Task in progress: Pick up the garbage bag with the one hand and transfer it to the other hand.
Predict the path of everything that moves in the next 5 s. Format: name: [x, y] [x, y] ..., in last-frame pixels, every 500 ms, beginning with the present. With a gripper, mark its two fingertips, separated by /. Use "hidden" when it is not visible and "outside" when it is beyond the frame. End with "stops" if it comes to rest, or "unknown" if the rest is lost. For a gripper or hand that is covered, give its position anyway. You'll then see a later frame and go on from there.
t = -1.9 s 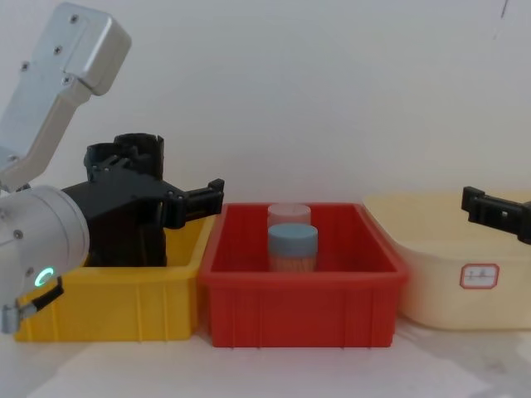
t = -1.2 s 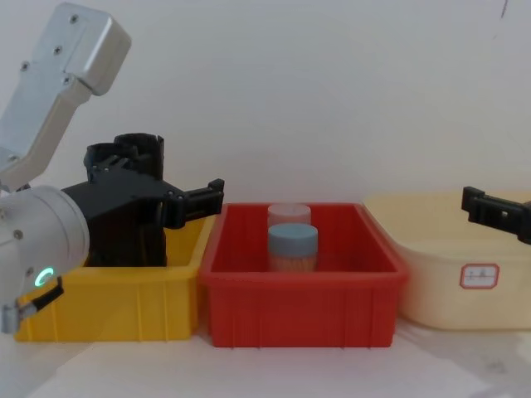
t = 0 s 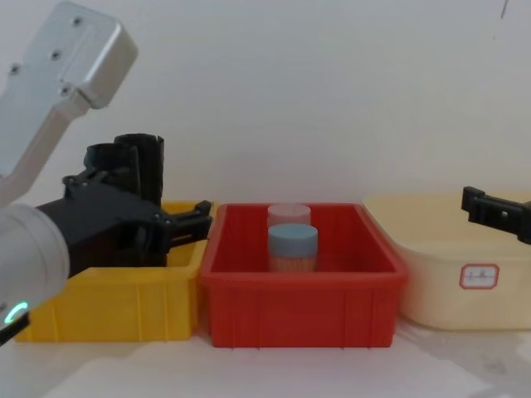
black garbage bag roll: [115, 229] [115, 229] [115, 229] [115, 229] [115, 229] [115, 229] [115, 229] [124, 228] [138, 198] [206, 128] [283, 81]
robot's left gripper: [133, 173]/[208, 209] [66, 175]/[149, 207] [32, 182]/[117, 209] [42, 181]/[121, 203] [60, 176]/[132, 194] [81, 176]/[148, 192] [99, 175]/[151, 187] [117, 175]/[151, 184] [137, 142]/[167, 151] [199, 61]/[228, 73] [287, 21]/[315, 33]

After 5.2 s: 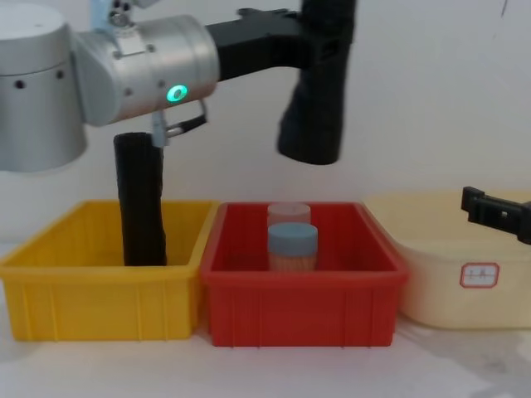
black garbage bag roll: [319, 75] [414, 77] [453, 85] [457, 90] [460, 93] [460, 94] [461, 93] [464, 91] [467, 90] [490, 84] [518, 100]
robot's left gripper: [329, 14]/[358, 26] [421, 7]/[452, 16] [456, 12]/[490, 18] [460, 20]/[493, 25] [460, 23]/[494, 28] [461, 23]/[494, 28] [460, 23]/[494, 28] [460, 23]/[494, 28] [456, 22]/[500, 29] [442, 21]/[515, 32] [442, 21]/[516, 32]
robot's right gripper: [464, 195]/outside [460, 189]/outside [460, 187]/outside [458, 183]/outside [441, 169]/[516, 152] [419, 159]/[491, 140] [412, 147]/[484, 131] [422, 141]/[472, 131] [432, 135]/[469, 129] [442, 125]/[479, 121] [472, 143]/[510, 142]

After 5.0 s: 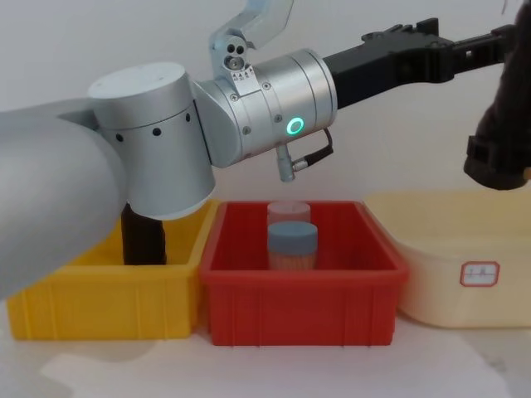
robot's left gripper: [442, 21]/[516, 32] [442, 21]/[516, 32] [435, 21]/[509, 33] [394, 27]/[467, 44] [330, 32]/[403, 55] [257, 40]/[332, 69] [211, 39]/[289, 69] [194, 38]/[273, 68] [189, 38]/[268, 68] stops
robot's right gripper: [472, 143]/[510, 142] [506, 166]/outside [523, 172]/outside [511, 164]/outside [484, 146]/outside [443, 147]/[513, 148] [385, 167]/[450, 160] [311, 201]/[372, 182] [273, 221]/[333, 196] [261, 231]/[320, 206] [259, 238]/[317, 214]

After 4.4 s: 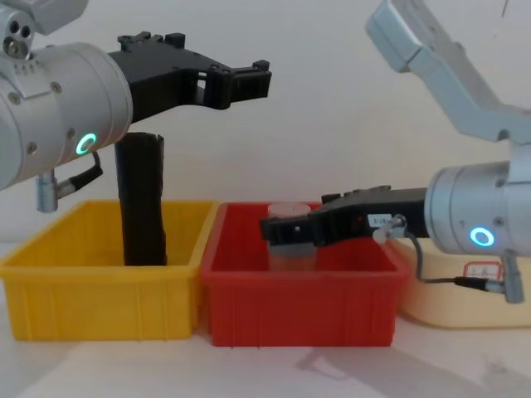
toothpick jar with blue lid: [292, 266] [292, 266] [293, 266] [294, 265] [304, 247] [340, 179] [402, 130] [444, 153] [473, 223] [467, 236] [464, 235]
robot's right gripper: [263, 228]/[322, 203] [259, 237]/[317, 213] [262, 242]/[319, 218] [270, 249]/[312, 228] [276, 236]/[314, 219] [317, 150]/[358, 141] [380, 92]/[423, 85] [440, 98]/[486, 88] [462, 145]/[511, 132] [450, 182]/[514, 164] [431, 153]/[495, 137]

